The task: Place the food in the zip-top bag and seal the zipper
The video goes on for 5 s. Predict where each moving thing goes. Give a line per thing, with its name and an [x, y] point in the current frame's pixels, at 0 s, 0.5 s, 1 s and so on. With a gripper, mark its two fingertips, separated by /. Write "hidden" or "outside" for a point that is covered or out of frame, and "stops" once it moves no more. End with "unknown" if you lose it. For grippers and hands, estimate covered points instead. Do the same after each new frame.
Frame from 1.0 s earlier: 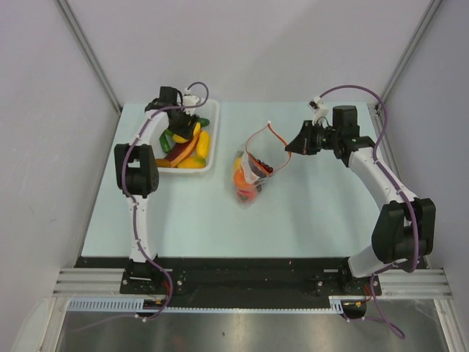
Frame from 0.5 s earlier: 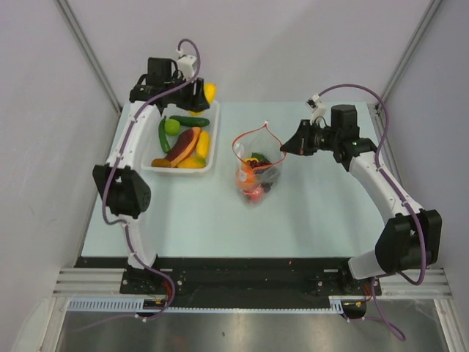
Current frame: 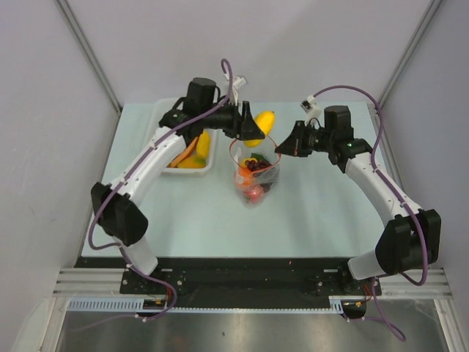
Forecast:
yellow mango: [259, 128] [253, 152] [260, 171] [264, 179] [262, 180] [261, 186] [256, 189] stops
clear zip-top bag of fruit with orange zipper: [256, 168] [256, 169] [256, 170] [257, 173] [257, 176] [258, 179] [262, 178] [266, 185] stops
robot's left gripper: [255, 133]/[264, 136] [248, 159]/[259, 161] [248, 151]/[266, 158] [245, 126]/[264, 134] [260, 142]/[274, 146] [268, 151]/[268, 151] [278, 161]/[278, 161] [280, 172]/[280, 172] [280, 174]/[280, 174] [278, 167]/[277, 175] [283, 158]/[282, 170]
robot's right gripper: [276, 150]/[276, 150] [278, 152]/[278, 152] [280, 154]/[280, 154] [279, 158]/[279, 158] [273, 159]/[273, 159] [273, 156]/[286, 152] [293, 164]/[301, 153] [285, 174]/[287, 169] stops

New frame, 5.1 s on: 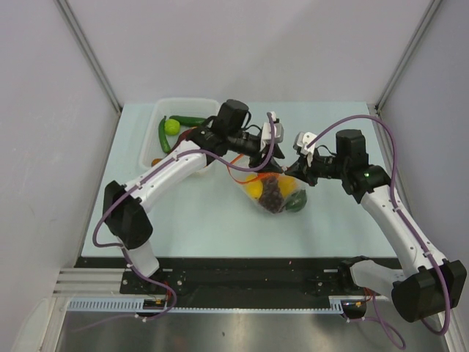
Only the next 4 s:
yellow mango: [254, 186] [254, 188] [259, 182] [263, 168] [263, 159] [257, 138] [254, 169] [254, 192] [254, 194]
clear zip-top bag of fruit with orange zipper: [270, 186] [270, 186] [274, 183] [279, 173] [278, 163] [270, 139] [263, 160] [260, 176] [260, 177]
robot's left gripper: [285, 160]/[284, 172] [286, 168]/[286, 168] [274, 163]/[274, 163] [245, 152]/[245, 152] [235, 143]/[235, 143] [232, 121]/[232, 121] [228, 195]/[228, 195] [231, 182]/[233, 203] [215, 93]/[231, 103]
robot's right gripper: [285, 172]/[285, 172] [286, 171]/[286, 171] [295, 165]/[295, 165] [311, 157]/[311, 157] [312, 150]/[312, 150] [303, 131]/[303, 131] [295, 185]/[295, 185] [297, 207]/[304, 185] [308, 147]/[327, 136]

